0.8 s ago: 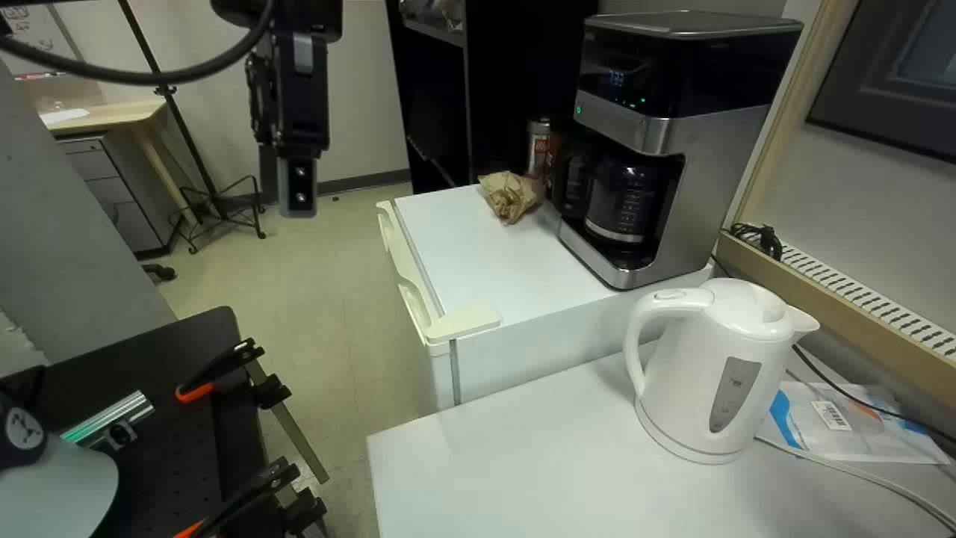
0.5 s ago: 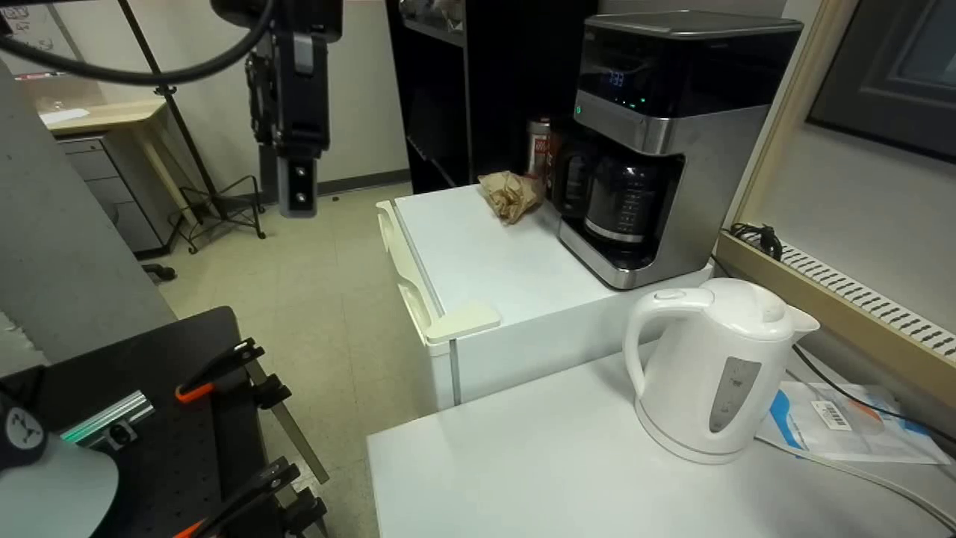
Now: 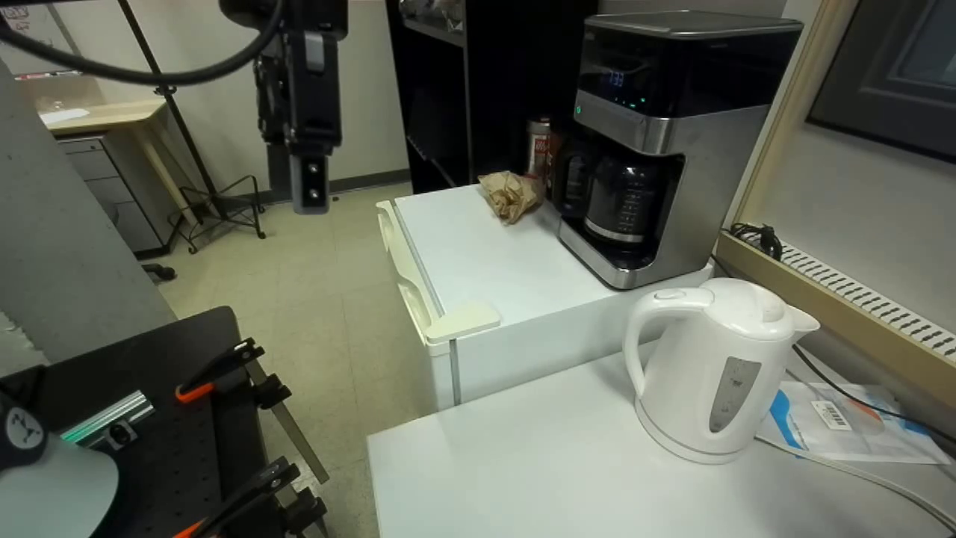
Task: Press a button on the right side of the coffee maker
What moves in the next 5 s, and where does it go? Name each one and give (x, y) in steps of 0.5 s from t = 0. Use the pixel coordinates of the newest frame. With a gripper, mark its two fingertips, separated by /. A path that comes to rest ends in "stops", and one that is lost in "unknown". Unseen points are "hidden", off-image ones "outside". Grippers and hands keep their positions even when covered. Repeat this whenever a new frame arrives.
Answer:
gripper: (314, 214)/(291, 196) (438, 180)/(381, 188) (509, 144)/(468, 157) (538, 134)/(537, 134) (589, 118)/(588, 118) (603, 115)/(603, 116) (608, 116)/(608, 117) (619, 118)/(618, 119) (624, 121)/(623, 122) (616, 124)/(615, 125) (588, 117)/(587, 118)

